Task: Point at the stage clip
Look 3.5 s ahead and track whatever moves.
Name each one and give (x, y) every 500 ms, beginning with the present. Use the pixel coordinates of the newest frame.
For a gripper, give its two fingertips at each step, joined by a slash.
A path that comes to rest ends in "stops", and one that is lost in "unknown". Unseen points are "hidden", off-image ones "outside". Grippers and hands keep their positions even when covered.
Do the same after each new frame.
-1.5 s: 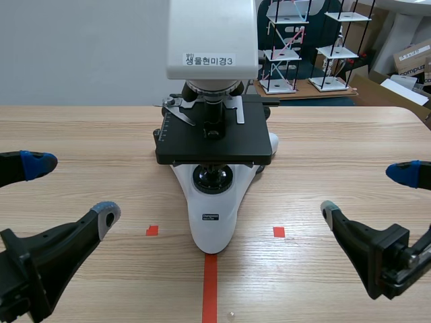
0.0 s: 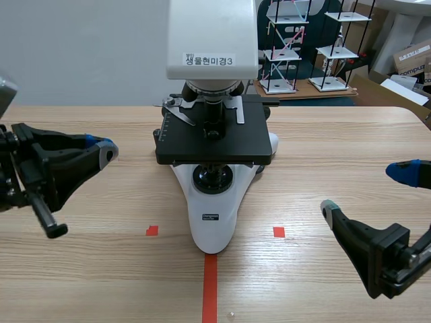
robot's left gripper: (112, 152)/(112, 152) (135, 118)/(135, 118) (135, 112)/(135, 112) stops

